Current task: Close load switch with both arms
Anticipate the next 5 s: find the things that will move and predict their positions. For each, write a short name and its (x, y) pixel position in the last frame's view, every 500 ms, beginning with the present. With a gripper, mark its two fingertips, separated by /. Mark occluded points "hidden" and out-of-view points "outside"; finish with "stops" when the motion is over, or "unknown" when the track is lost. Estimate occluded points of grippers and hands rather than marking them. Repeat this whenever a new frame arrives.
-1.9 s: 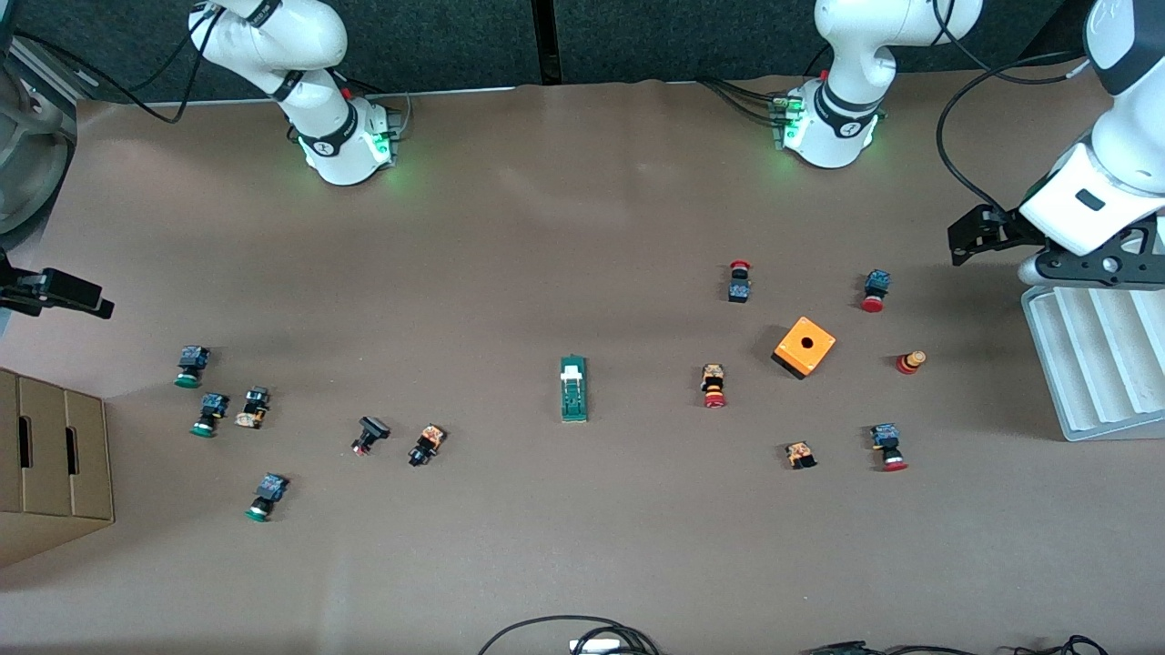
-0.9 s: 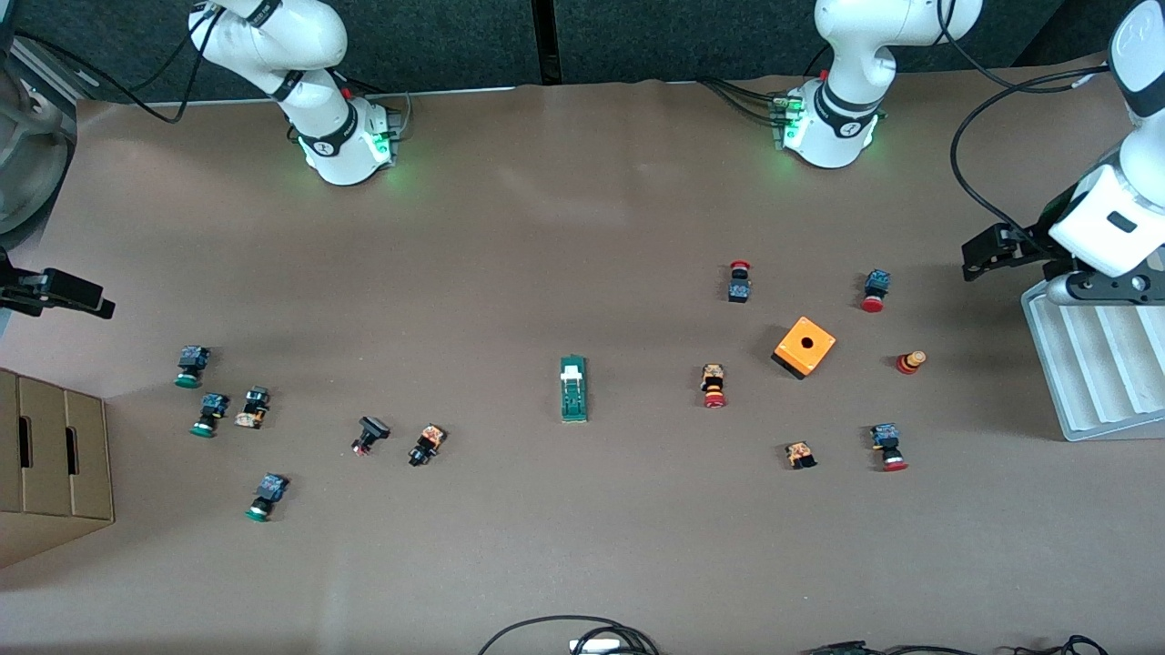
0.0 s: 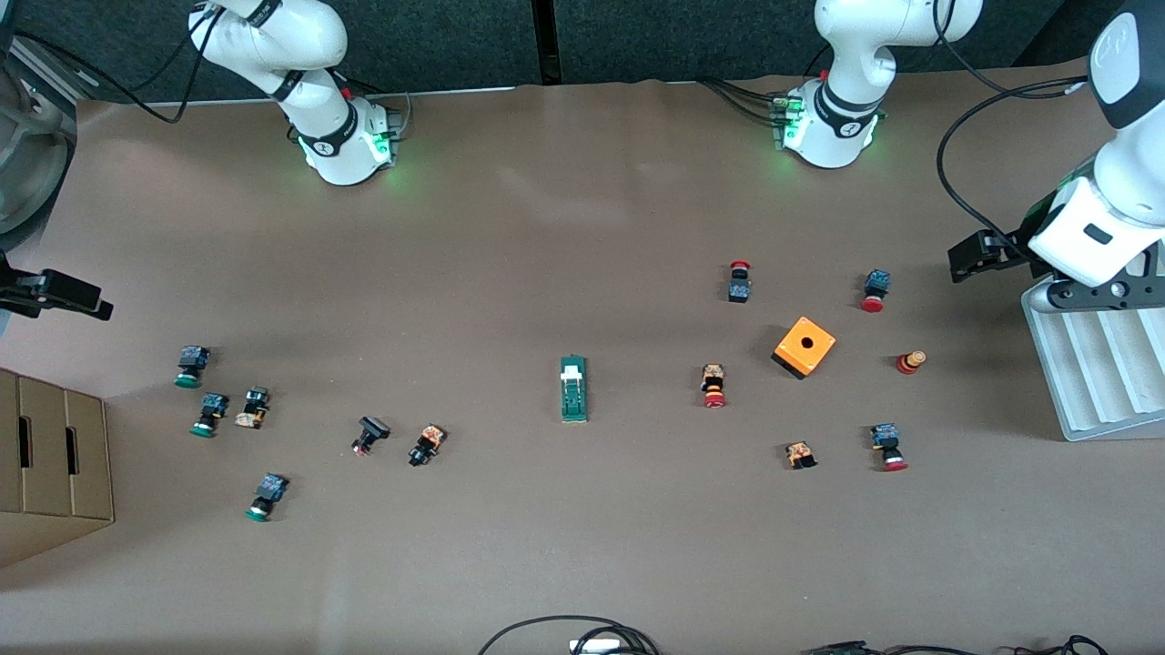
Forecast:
robot's left gripper: (956, 277)/(1029, 273) (908, 274)/(979, 268) (832, 267)/(901, 255) (743, 275)/(808, 258) (654, 284)/(715, 265) (586, 296)/(643, 278) (552, 321)/(606, 307) (537, 338)/(587, 329) (537, 351)/(584, 346) (543, 351)/(588, 348) (549, 359)/(593, 356)
robot's right gripper: (41, 313)/(106, 315) (40, 316)/(106, 317) (42, 316)/(108, 318) (43, 316)/(109, 318) (43, 316)/(109, 318) (43, 316)/(109, 318) (43, 316)/(109, 318) (43, 316)/(109, 318) (43, 316)/(108, 318) (42, 316)/(107, 319) (97, 328)/(160, 329)

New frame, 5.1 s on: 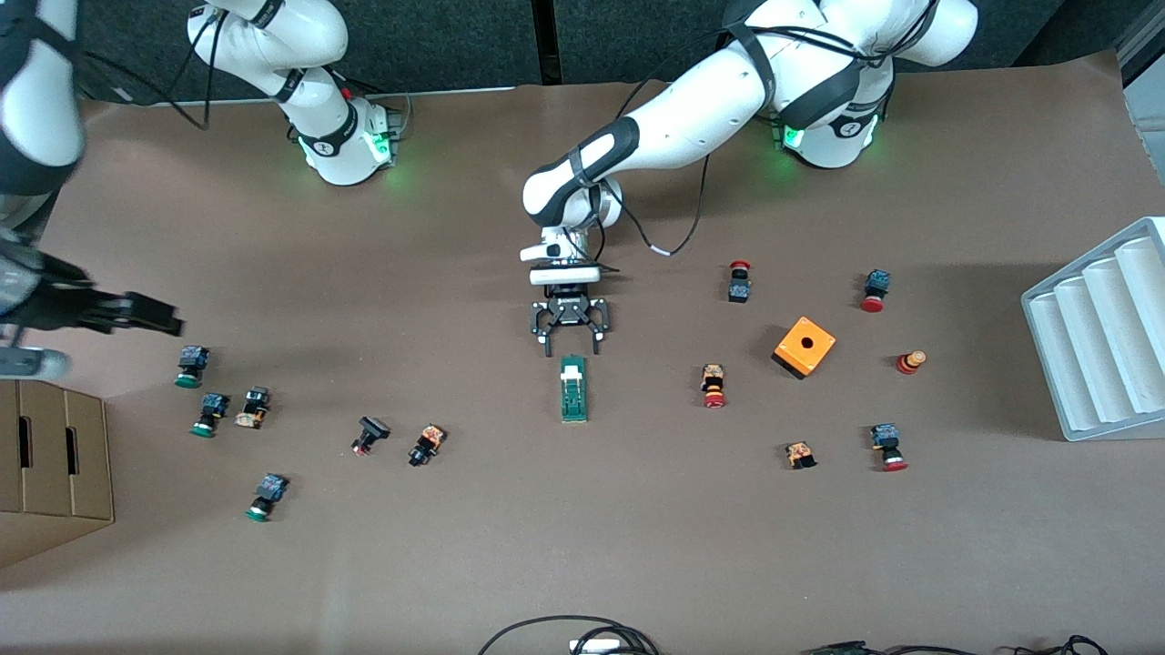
robot's right gripper: (116, 329)/(178, 331) (259, 345)/(312, 361) (404, 373)/(443, 407) (506, 371)/(525, 416) (550, 359)/(561, 405) (564, 353)/(573, 393) (570, 360)/(577, 389) stops

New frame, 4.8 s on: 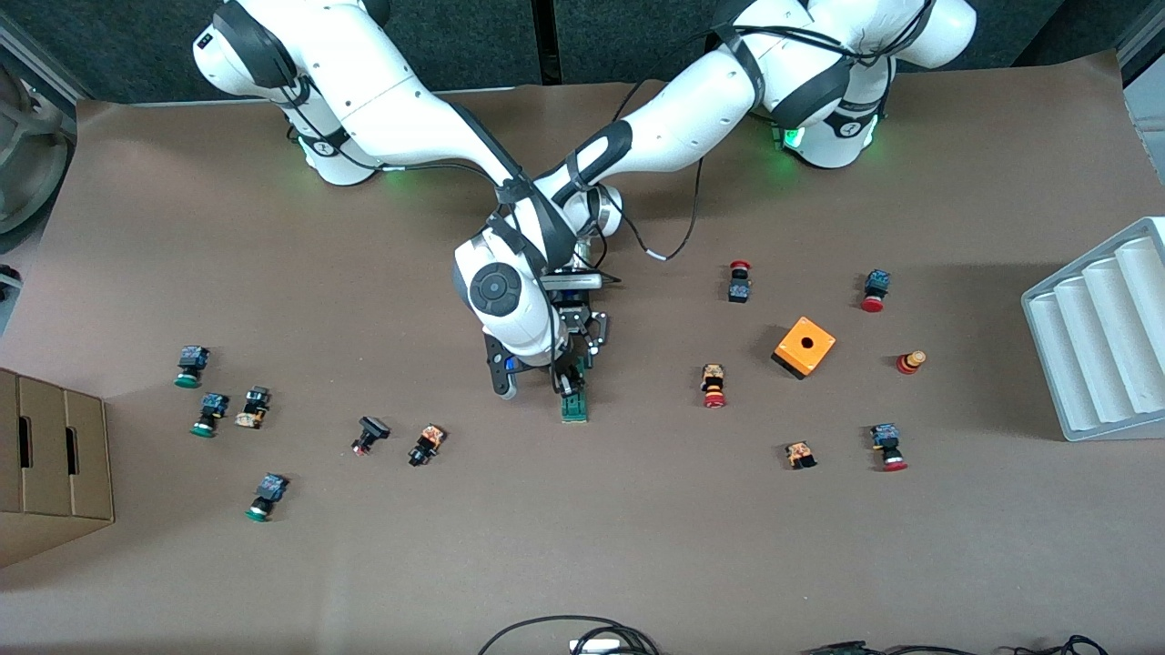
white lever of green load switch: (572, 375) (572, 375) (572, 377) (572, 378) (572, 382) (572, 386) (573, 392) (573, 397) (573, 402) stops
robot's right gripper: (573, 368)/(577, 386) (572, 370)/(576, 385) (571, 373)/(574, 386) (568, 375)/(571, 387) (568, 380)/(569, 388) (564, 384)/(566, 392) (563, 390)/(565, 399) (562, 399)/(563, 407) (562, 403)/(564, 412) (561, 410)/(563, 423) (562, 412)/(563, 425)

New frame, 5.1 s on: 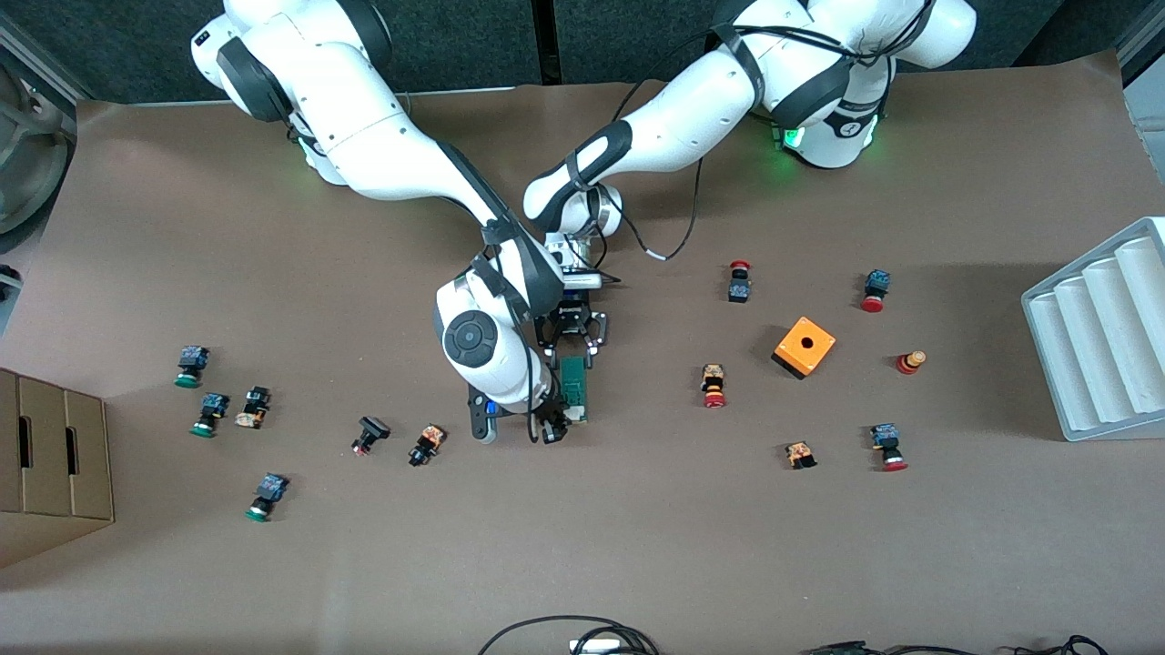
robot's left gripper: (555, 372)/(587, 371) (555, 372)/(587, 371) (555, 372)/(587, 371) (546, 368)/(592, 366) (541, 367)/(586, 365) (537, 367)/(583, 365) (546, 362)/(594, 368) (553, 351)/(601, 358) (554, 346)/(603, 357) (563, 338)/(614, 352) (604, 338)/(662, 357)
robot's right gripper: (562, 413)/(563, 426) (561, 416)/(563, 428) (553, 411)/(557, 441) (512, 390)/(529, 439) (414, 360)/(450, 403) (276, 318)/(329, 339) (113, 260)/(173, 259) (71, 278)/(136, 274) (64, 289)/(131, 285) (66, 292)/(133, 288) (50, 297)/(120, 293)

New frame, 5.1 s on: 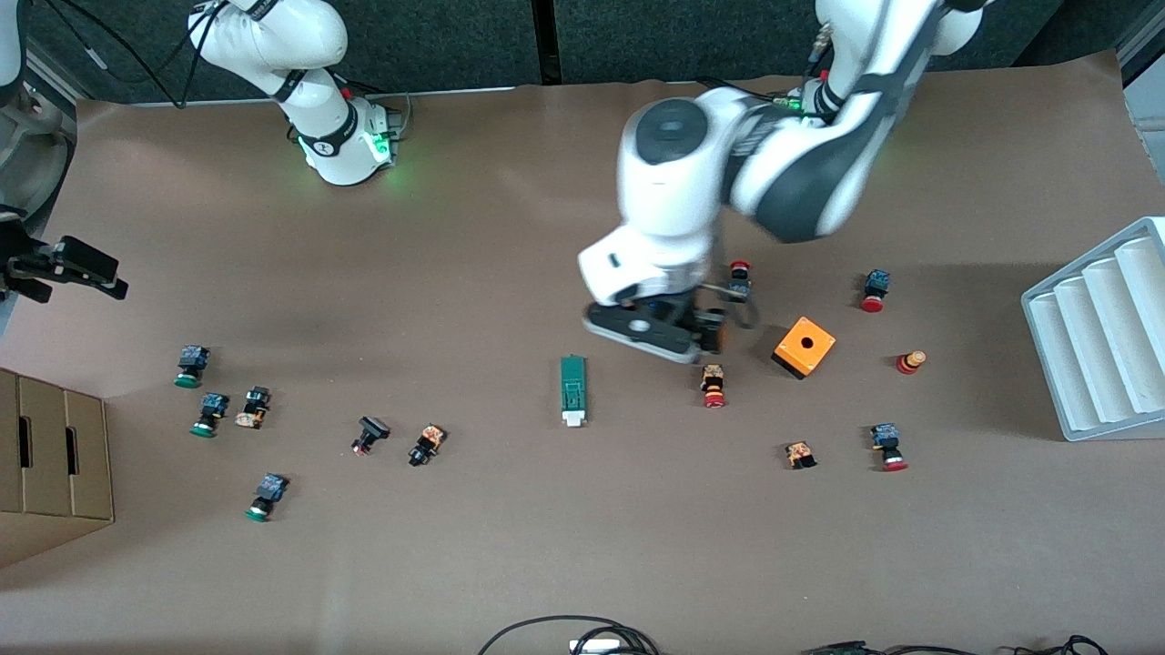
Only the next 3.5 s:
robot's left gripper: (633, 338)/(695, 359) (736, 314)/(809, 331) (841, 314)/(919, 324) (945, 309)/(1025, 311) (981, 286)/(1057, 286) (973, 285)/(1049, 286) (977, 286)/(1052, 286) (990, 286)/(1065, 284)

